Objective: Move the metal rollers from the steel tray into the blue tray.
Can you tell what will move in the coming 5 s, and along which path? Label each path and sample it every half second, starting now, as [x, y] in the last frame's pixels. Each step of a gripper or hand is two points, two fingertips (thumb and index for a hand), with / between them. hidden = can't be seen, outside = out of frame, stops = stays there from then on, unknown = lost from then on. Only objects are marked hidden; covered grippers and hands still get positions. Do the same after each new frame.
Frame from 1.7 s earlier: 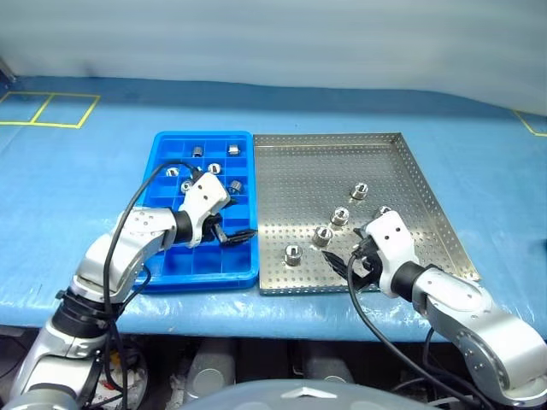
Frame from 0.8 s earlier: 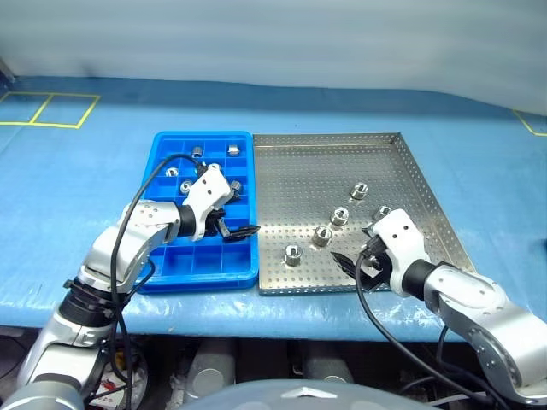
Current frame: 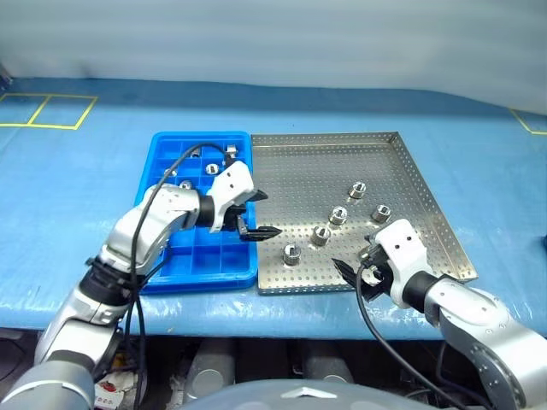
metal roller: [292, 255] [288, 254] [284, 254] [288, 241] [278, 197] [195, 171] [174, 184] hidden hidden [149, 213] [151, 212]
metal roller: [320, 236] [316, 234] [313, 233] [313, 233] [313, 233] hidden hidden hidden [323, 236] [313, 232] [303, 220]
metal roller: [338, 215] [334, 214] [330, 213] [329, 213] [329, 213] hidden [355, 222] [351, 220] [340, 216] [327, 212] [327, 212]
metal roller: [358, 190] [352, 188] [347, 186] [346, 186] [351, 188] [368, 194] [377, 197] [372, 196] [360, 191] [345, 185] [347, 186]
metal roller: [381, 214] [376, 211] [371, 209] [370, 209] [375, 211] [392, 218] [400, 223] [396, 221] [384, 215] [369, 208] [371, 209]
left gripper: [282, 231]/[268, 196] [286, 251]/[280, 217] [289, 266]/[289, 237] [294, 250]/[292, 232] [290, 204]/[279, 187] [207, 171]/[187, 167] [191, 183]/[163, 180] [237, 174]/[200, 163] [305, 183]/[277, 161] [327, 242]/[313, 216] [310, 227]/[299, 210]
right gripper: [332, 259]/[364, 237] [333, 258]/[366, 237] [333, 256]/[368, 237] [330, 251]/[365, 231] [314, 244]/[346, 221] [273, 240]/[298, 209] [258, 249]/[279, 214] [275, 247]/[300, 215] [307, 244]/[339, 220] [324, 251]/[361, 232] [312, 245]/[348, 224]

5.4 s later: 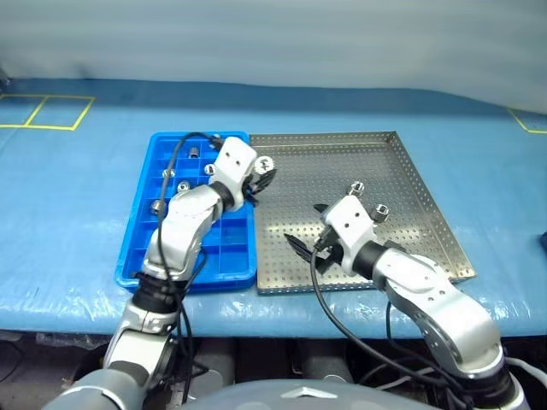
metal roller: [158, 208] hidden [228, 186] hidden hidden [172, 202] [150, 213] stops
metal roller: [264, 167] [192, 196] [209, 204] [221, 212] [224, 223] hidden [172, 243] stops
metal roller: hidden [368, 226] [397, 244] [396, 244] [385, 237] [349, 220] [329, 212] stops
metal roller: [356, 190] [390, 203] [425, 223] [424, 222] [411, 214] [369, 195] [346, 186] stops
metal roller: [379, 213] [413, 231] [446, 255] [446, 254] [433, 245] [393, 220] [370, 208] stops
left gripper: [276, 170]/[256, 161] [203, 198]/[183, 193] [220, 206]/[200, 198] [237, 213]/[212, 200] [251, 220]/[217, 202] [311, 199]/[283, 175] [345, 211]/[320, 194] [347, 214]/[321, 195] [346, 216]/[321, 196] [343, 212]/[318, 195] [336, 219]/[315, 201]
right gripper: [284, 234]/[313, 206] [245, 249]/[261, 212] [242, 259]/[259, 220] [250, 257]/[270, 221] [261, 254]/[284, 220] [315, 248]/[350, 226] [332, 251]/[372, 237] [329, 250]/[368, 236] [326, 250]/[364, 235] [321, 246]/[359, 230] [319, 244]/[357, 228]

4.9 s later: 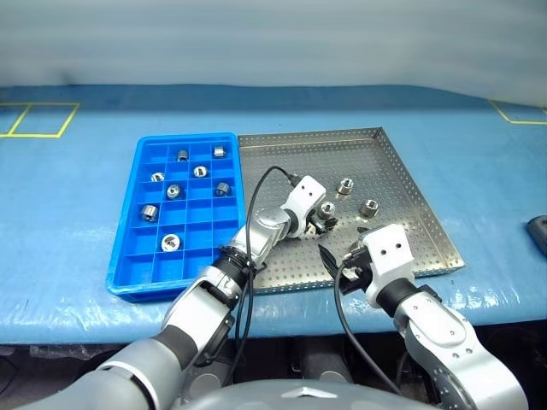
metal roller: [149, 214] [149, 214] [155, 210] [163, 206] [194, 195] [240, 186] [262, 184] [252, 184] [239, 185] hidden [156, 209]
metal roller: [170, 243] [170, 243] hidden hidden [215, 225] [249, 219] hidden [257, 219] [250, 217] hidden [179, 237]
metal roller: [327, 210] [326, 208] [304, 194] [278, 177] [217, 201] [198, 215] [213, 211] [222, 217] [214, 230] hidden [146, 264]
metal roller: [344, 185] [344, 185] [351, 188] [360, 191] [392, 205] [446, 238] [470, 256] [459, 248] [444, 236] [413, 216] [354, 190]
metal roller: [368, 208] [368, 208] [375, 211] [384, 214] [414, 233] [466, 272] [488, 294] [479, 284] [465, 270] [435, 247] hidden
metal roller: [359, 249] [359, 249] hidden hidden hidden [446, 317] [459, 332] [451, 322] hidden hidden [366, 255]
left gripper: [338, 220]/[315, 201] [331, 214]/[316, 203] [310, 201]/[294, 190] [285, 185]/[266, 174] [225, 211]/[205, 201] [206, 226]/[187, 215] [221, 221]/[202, 212] [229, 227]/[210, 217] [240, 232]/[209, 215] [276, 218]/[244, 196] [326, 223]/[294, 198]
right gripper: [319, 244]/[357, 228] [320, 244]/[358, 228] [302, 240]/[337, 220] [280, 236]/[310, 209] [243, 251]/[264, 216] [225, 261]/[240, 221] [227, 265]/[244, 224] [240, 259]/[258, 221] [250, 252]/[271, 218] [296, 214]/[331, 197] [344, 190]/[394, 188]

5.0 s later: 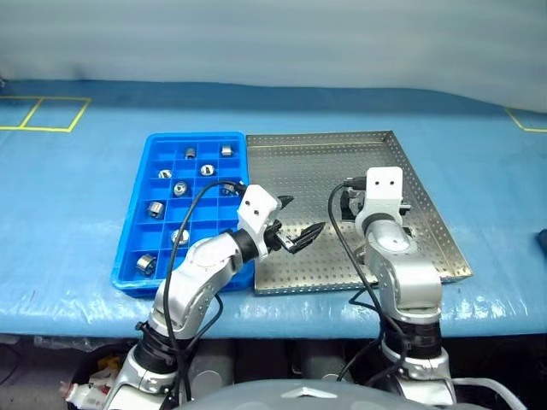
metal roller: [156, 209] [158, 208] [162, 207] [162, 207] [166, 205] [187, 197] [204, 192] [207, 191] [210, 190] [190, 196] [166, 205]
metal roller: [179, 237] [182, 237] [185, 235] [186, 235] [189, 233] hidden [221, 223] [224, 222] [226, 221] hidden [185, 235]
metal roller: [146, 264] [149, 262] [152, 261] [152, 261] [155, 258] [165, 252] hidden hidden [194, 238] [177, 246] [156, 258]
metal roller: [354, 190] [356, 190] hidden hidden hidden [266, 166] [252, 177] [253, 187] [254, 197] [237, 203] [214, 208]
metal roller: hidden hidden hidden hidden [388, 217] [411, 230] [429, 241] [433, 242] [437, 244] [426, 237] hidden
metal roller: [366, 255] [368, 255] hidden hidden hidden [396, 271] [409, 281] hidden hidden hidden hidden
left gripper: [326, 223]/[294, 198] [322, 235]/[292, 210] [325, 242]/[294, 216] [323, 244]/[292, 217] [305, 232]/[273, 210] [264, 227]/[230, 209] [255, 229]/[220, 212] [268, 231]/[235, 211] [281, 234]/[250, 210] [296, 238]/[264, 212] [304, 243]/[273, 215]
right gripper: [344, 190]/[394, 188] [343, 177]/[389, 176] [344, 178]/[385, 178] [349, 182]/[374, 182] [315, 160]/[334, 155] [257, 167]/[275, 159] [254, 174]/[277, 165] [288, 170]/[320, 164] [321, 166]/[364, 163] [349, 174]/[396, 175] [363, 196]/[406, 201]

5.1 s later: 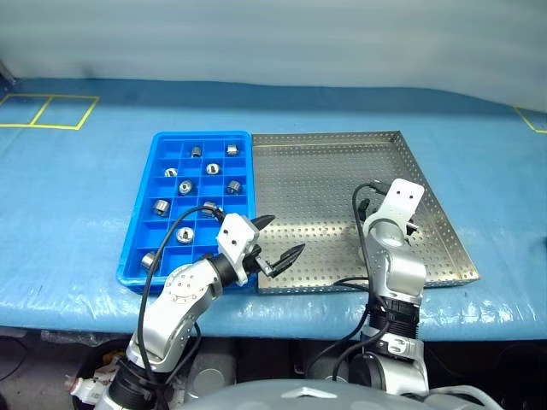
metal roller: [162, 207] [162, 207] [165, 206] [168, 204] [176, 201] [183, 199] [189, 197] [180, 200] [155, 210] stops
metal roller: [185, 235] [186, 235] [188, 234] [190, 233] [198, 230] [204, 228] [209, 227] [201, 230] [179, 237] stops
metal roller: [151, 261] [152, 260] [154, 259] [156, 258] [164, 254] [168, 251] hidden [168, 253] [146, 265] stops
metal roller: [209, 208] [210, 208] [213, 208] [215, 207] [223, 206] [229, 205] [234, 204] [227, 205] [204, 209] stops
metal roller: hidden hidden hidden hidden [254, 191] [252, 207] [257, 226] [261, 233] hidden hidden hidden
metal roller: hidden hidden hidden hidden [390, 266] [392, 269] [397, 272] [400, 273] [368, 254] [366, 252] [365, 250]
left gripper: [305, 244]/[275, 216] [305, 244]/[275, 216] [300, 240]/[269, 216] [283, 233]/[250, 211] [265, 240]/[232, 218] [256, 251]/[228, 223] [256, 255]/[230, 224] [273, 257]/[249, 223] [302, 259]/[278, 225] [303, 262]/[279, 228] [304, 266]/[280, 232]
right gripper: [366, 200]/[409, 207] [367, 200]/[400, 205] [371, 197]/[390, 200] [327, 169]/[346, 166] [268, 186]/[286, 179] [239, 206]/[261, 195] [234, 218]/[266, 204] [266, 217]/[304, 204] [331, 215]/[375, 208] [342, 230]/[376, 223] [353, 246]/[376, 239]

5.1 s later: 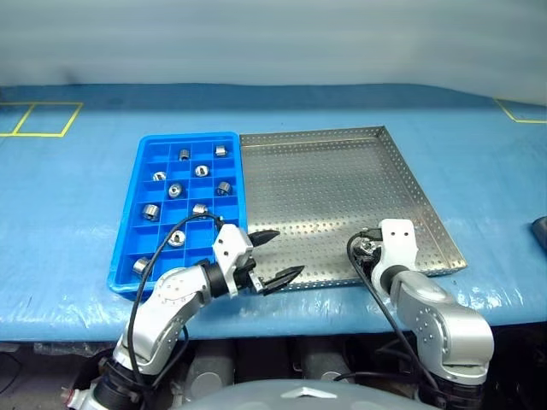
metal roller: [151, 212] [163, 207] [178, 201] [196, 195] [208, 192] [209, 191] [192, 196] [175, 202] stops
metal roller: [176, 238] [186, 234] [200, 229] [215, 225] [225, 222] [226, 222] [211, 226] [196, 230] [196, 230] [191, 223] [185, 214]
metal roller: [143, 266] [152, 261] [166, 253] [181, 245] [192, 240] [196, 238] hidden [163, 254] stops
metal roller: [200, 210] [210, 208] [225, 205] [241, 203] [252, 201] [253, 201] [237, 203] [250, 202] [292, 196] hidden hidden
metal roller: hidden hidden [246, 236] hidden hidden hidden [263, 235] [248, 235] stops
metal roller: [365, 249] [317, 218] [271, 208] [245, 234] [240, 250] [243, 254] [233, 257] [220, 260] stops
left gripper: [304, 266]/[280, 232] [280, 260]/[253, 230] [251, 264]/[221, 236] [232, 274]/[202, 246] [234, 274]/[204, 246] [244, 269]/[215, 238] [256, 261]/[231, 227] [259, 262]/[234, 228] stops
right gripper: [356, 249]/[376, 243] [308, 223]/[328, 212] [263, 217]/[281, 203] [237, 243]/[256, 228] [233, 257]/[253, 241] [249, 250]/[274, 230] [273, 240]/[301, 216] [276, 240]/[304, 218] [275, 242]/[303, 219] stops
human hand: outside outside outside outside outside outside [346, 161]/[331, 155] [254, 201]/[243, 193] [261, 197]/[256, 190] [203, 214]/[195, 203] [186, 220]/[178, 207]

